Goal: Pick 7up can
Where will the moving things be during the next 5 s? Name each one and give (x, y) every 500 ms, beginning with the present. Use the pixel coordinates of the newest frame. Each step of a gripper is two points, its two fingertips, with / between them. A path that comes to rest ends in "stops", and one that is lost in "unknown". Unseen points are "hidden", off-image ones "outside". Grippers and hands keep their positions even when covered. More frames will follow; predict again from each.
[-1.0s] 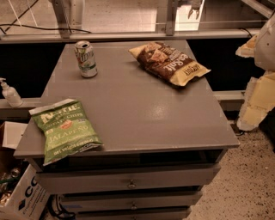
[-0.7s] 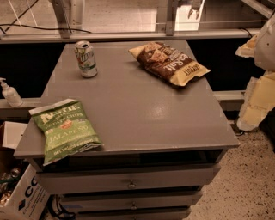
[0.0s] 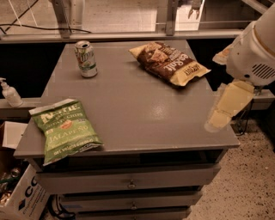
robot gripper: (209, 128)/(214, 59) (166, 120)/(180, 58) (142, 110)/(162, 54) (123, 106)/(147, 54) (98, 106)/(126, 59) (78, 102)/(109, 61) (70, 96)/(102, 59) (74, 94)/(105, 56) (82, 88)/(112, 52) (82, 83)/(111, 49) (77, 82)/(107, 49)

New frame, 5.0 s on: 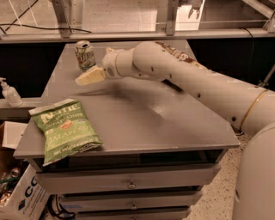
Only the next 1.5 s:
7up can: (86, 59) (86, 59) (83, 60) (81, 57)
robot gripper: (77, 82)/(107, 49) (74, 78)/(100, 52) (73, 70)/(88, 55) (73, 67)/(86, 53)

